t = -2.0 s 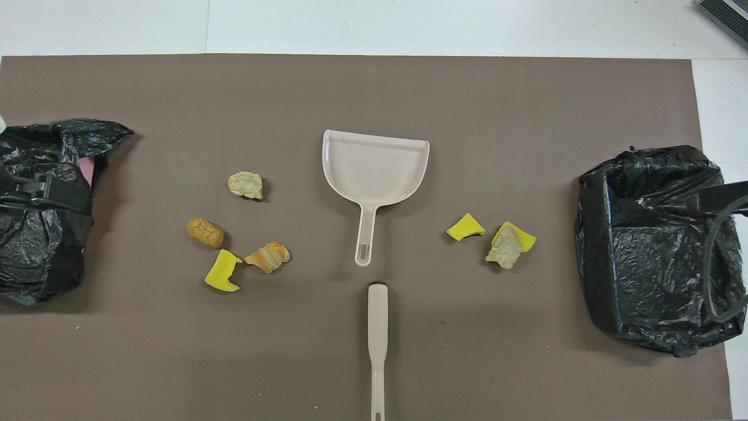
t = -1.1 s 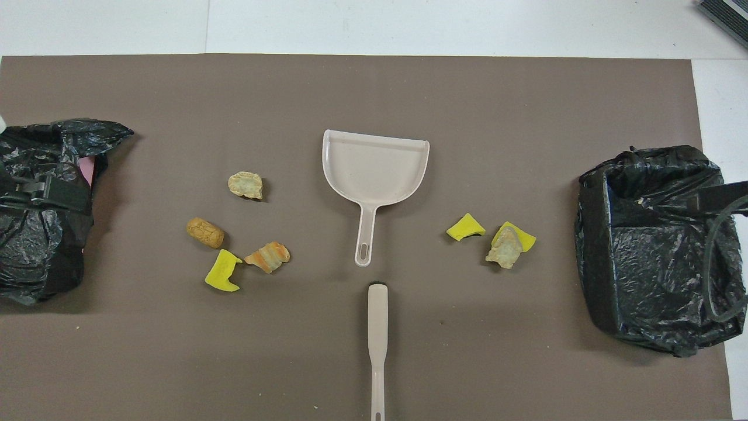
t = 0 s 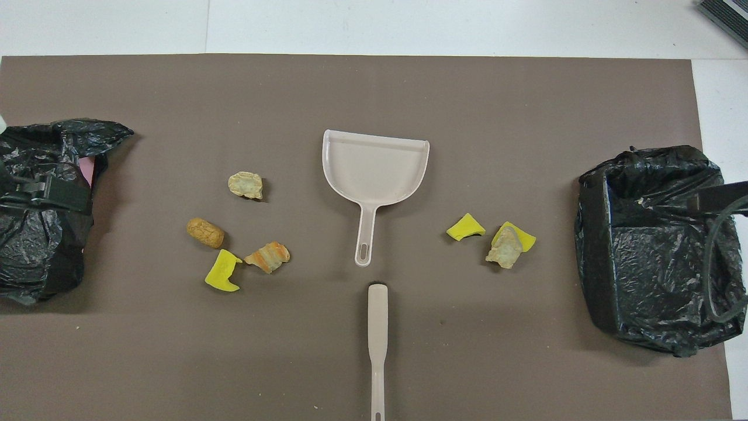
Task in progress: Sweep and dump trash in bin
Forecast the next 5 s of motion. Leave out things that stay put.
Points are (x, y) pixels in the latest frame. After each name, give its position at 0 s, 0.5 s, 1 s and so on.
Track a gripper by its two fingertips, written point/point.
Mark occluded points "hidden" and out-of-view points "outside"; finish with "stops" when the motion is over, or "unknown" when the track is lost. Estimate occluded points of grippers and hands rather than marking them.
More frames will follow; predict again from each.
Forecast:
beige hand brush: (378, 349) (378, 349) (378, 349) (378, 349) (378, 349) (378, 349) (376, 348) (373, 347) (333, 344) (314, 329) (220, 263)
robot's left gripper: (84, 207)/(20, 208) (106, 221)/(43, 219) (200, 262)/(145, 252) (311, 304)/(259, 299) (383, 351)/(334, 347) (389, 374)/(344, 370) (390, 382)/(350, 376) (376, 377)/(364, 376) (340, 373)/(327, 374) (279, 313)/(266, 315) (219, 285)/(206, 285)
robot's right gripper: outside/(691, 207) outside/(691, 208) outside/(691, 208) outside/(691, 208) outside/(691, 208) outside/(691, 208) outside/(690, 208) outside/(690, 209) (742, 214)/(674, 212) (619, 202)/(556, 202) (462, 204)/(411, 198)

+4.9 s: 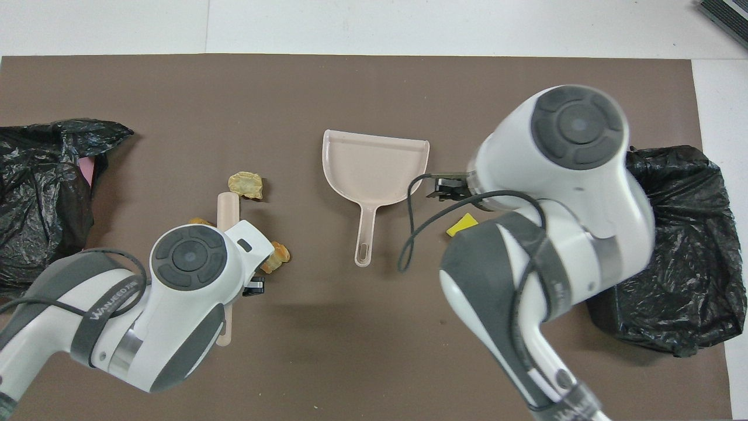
beige dustpan: (374, 178) (374, 178) (374, 178) (374, 178) (364, 177) (367, 216) (371, 245) (362, 265) stops
beige hand brush: (226, 264) (197, 255) (160, 254) (164, 263) (173, 273) (184, 279) (192, 281) (225, 289) (288, 306) (327, 291) (287, 254)
brown nugget: (206, 232) hidden (206, 232) (206, 232) (213, 234) (221, 238) (228, 239) (260, 245) (322, 262) (347, 258) (347, 254)
L-shaped yellow sponge piece: hidden (222, 271) (222, 271) (222, 271) (223, 272) (225, 274) (228, 275) (257, 279) (320, 299) (353, 295) (341, 287)
orange-striped croissant piece: (269, 256) (269, 256) (269, 256) (269, 256) (269, 256) (269, 256) (269, 256) (294, 261) (351, 267) (371, 269) (372, 266)
robot's left gripper: (229, 288)/(216, 288) (182, 274)/(168, 274) (165, 279)/(152, 279) (172, 291)/(159, 291) (177, 298)/(164, 297) (188, 301)/(175, 301) (208, 308)/(195, 308) (234, 314)/(222, 314) (295, 332)/(283, 331) (338, 319)/(326, 319) (285, 271)/(272, 271)
robot's right gripper: (484, 200)/(432, 195) (405, 219)/(359, 217) (387, 234)/(344, 233) (369, 236)/(354, 235) (406, 211)/(394, 219) (441, 221)/(437, 236) (428, 254)/(429, 270) (422, 262)/(422, 277) stops

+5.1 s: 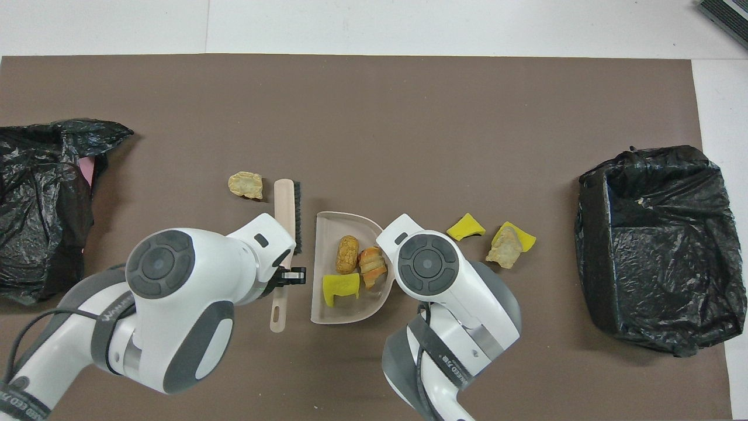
beige dustpan: (358, 269) (351, 260) (346, 256) (349, 253) (349, 253) (366, 239) (440, 218) (570, 212) (678, 231) (706, 257) (720, 268)
beige hand brush: (283, 250) (208, 203) (200, 200) (285, 265) (307, 279) (261, 263) (263, 280) (312, 321) (332, 339) (336, 342) (337, 343)
pale croissant piece: (245, 185) (245, 185) (251, 187) (328, 213) (336, 216) (352, 204) (423, 182) (544, 174) (645, 193) (655, 223) (640, 234)
brown nugget: (347, 254) (344, 245) (339, 240) (339, 238) (346, 243) (355, 229) (426, 209) (550, 204) (654, 222) (661, 253) (637, 276)
L-shaped yellow sponge piece: (340, 287) (335, 276) (329, 271) (330, 269) (339, 275) (345, 263) (416, 243) (540, 241) (649, 260) (674, 290) (658, 304)
orange-striped croissant piece: (372, 265) (367, 260) (362, 256) (361, 254) (362, 260) (380, 248) (452, 231) (576, 228) (686, 244) (703, 264) (675, 272)
robot's left gripper: (277, 266)/(264, 265) (198, 223)/(186, 221) (222, 239)/(211, 234) (275, 294)/(264, 288) (307, 312)/(295, 307) (256, 282)/(243, 281) (256, 306)/(243, 306) (321, 350)/(308, 351) (342, 366)/(330, 367) (343, 326)/(299, 337) (268, 248)/(220, 262)
robot's right gripper: (427, 262)/(426, 277) (419, 261)/(417, 276) (414, 259)/(411, 274) (415, 259)/(412, 274) (415, 259)/(412, 274) (428, 251)/(425, 266) (512, 222)/(508, 238) (655, 223)/(651, 241) outside outside outside

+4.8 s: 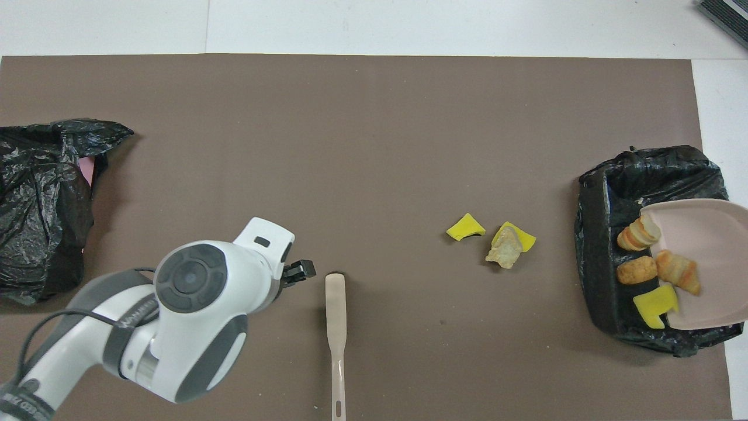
beige dustpan: (714, 264) (732, 276) (743, 286) (652, 272) (498, 220) (403, 174) (347, 146) (336, 154) (328, 160) stops
brown nugget: (638, 270) (635, 286) (632, 301) hidden hidden (639, 299) stops
L-shaped yellow sponge piece: (656, 304) (662, 305) (669, 305) hidden hidden (674, 303) stops
orange-striped croissant piece: (678, 271) (669, 274) (662, 276) hidden hidden (662, 276) stops
robot's left gripper: (298, 271)/(253, 287) (200, 204)/(149, 212) (133, 188)/(79, 189) (76, 193)/(18, 195) (62, 204)/outside (63, 209)/(0, 211) (70, 216)/(7, 218) (73, 219)/(11, 220) (92, 218)/(32, 217) (161, 206)/(106, 205) (240, 201)/(190, 203)
robot's right gripper: outside outside outside outside (565, 281)/(551, 296) (426, 236)/(409, 242) (356, 205)/(340, 206) (345, 215)/(326, 216) (351, 222)/(305, 228) (355, 309)/(306, 322) (364, 356)/(319, 370)

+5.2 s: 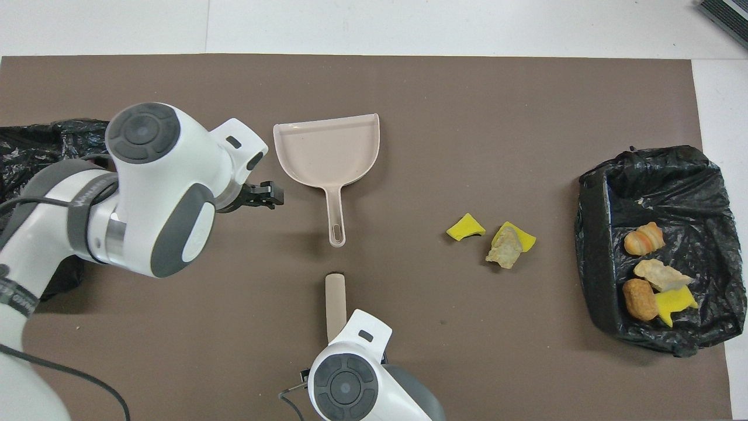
beige dustpan: (328, 160) (328, 160) (328, 160) (327, 160) (311, 149) (271, 138) (287, 164) (323, 221) (340, 237) (356, 253) (363, 255)
beige hand brush: (337, 343) (337, 343) (338, 342) (352, 332) (426, 296) (509, 264) (552, 260) (545, 275) (497, 283) (449, 292) (427, 294)
small yellow sponge piece: (465, 227) (465, 227) (465, 227) (465, 227) (465, 227) (465, 227) (465, 227) (465, 227) (441, 224) (416, 222) (391, 221)
small yellow sponge piece: (515, 237) (515, 237) (515, 237) (515, 237) (515, 237) (515, 237) (515, 237) (512, 238) (467, 247) (422, 256) (387, 267)
pale croissant piece: (505, 249) (505, 249) (505, 249) (505, 249) (505, 249) (505, 249) (505, 249) (504, 249) (462, 261) (419, 273) (384, 287)
robot's left gripper: (271, 202)/(223, 204) (324, 201)/(279, 207) (352, 200)/(309, 208) (343, 210)/(327, 213) (326, 197)/(312, 200) (254, 190)/(238, 188) (234, 208)/(223, 197) (259, 248)/(254, 233) (283, 268)/(280, 254) (295, 277)/(292, 262) (305, 280)/(301, 266)
robot's right gripper: (364, 355)/(321, 367) (353, 363)/(321, 372) (350, 369)/(323, 377) (346, 364)/(333, 367) (432, 327)/(419, 329) (519, 288)/(505, 289) (568, 285)/(554, 287) (559, 298)/(546, 301) (511, 305)/(499, 307) (461, 315)/(449, 317) (424, 324)/(412, 325)

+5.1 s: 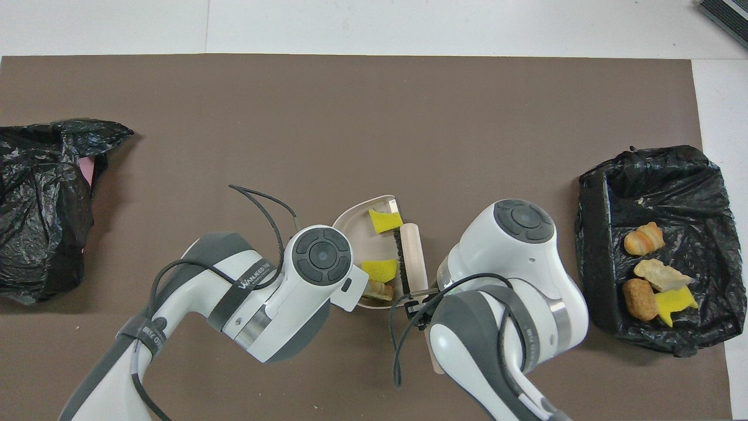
beige dustpan: (363, 255) (335, 226) (278, 191) (209, 167) (112, 174) (4, 193) hidden hidden hidden hidden (0, 208)
beige hand brush: (423, 294) (463, 293) (419, 331) (397, 344) stops
small yellow sponge piece: (385, 221) (353, 193) (300, 156) (231, 133) (135, 139) (18, 160) hidden hidden (6, 172) stops
small yellow sponge piece: (379, 270) (350, 242) (293, 205) (219, 179) (120, 184) (7, 207) hidden hidden (3, 213) (0, 237) hidden
pale croissant piece: (375, 290) (342, 265) (280, 228) (204, 206) (103, 215) (0, 237) hidden hidden (15, 256) (32, 263) (32, 263)
robot's left gripper: (305, 280)/(301, 266) (272, 253)/(268, 240) (210, 211)/(207, 197) (129, 184)/(129, 168) (19, 187)/(21, 170) outside outside outside outside outside outside
robot's right gripper: (434, 321)/(421, 323) (483, 324)/(469, 327) (425, 366)/(411, 366) (404, 378)/(391, 378) (413, 376)/(379, 378) (433, 313)/(387, 314) (463, 271)/(415, 272) (494, 240)/(445, 236) (529, 217)/(477, 211) (553, 206)/(499, 203) (658, 191)/(599, 190)

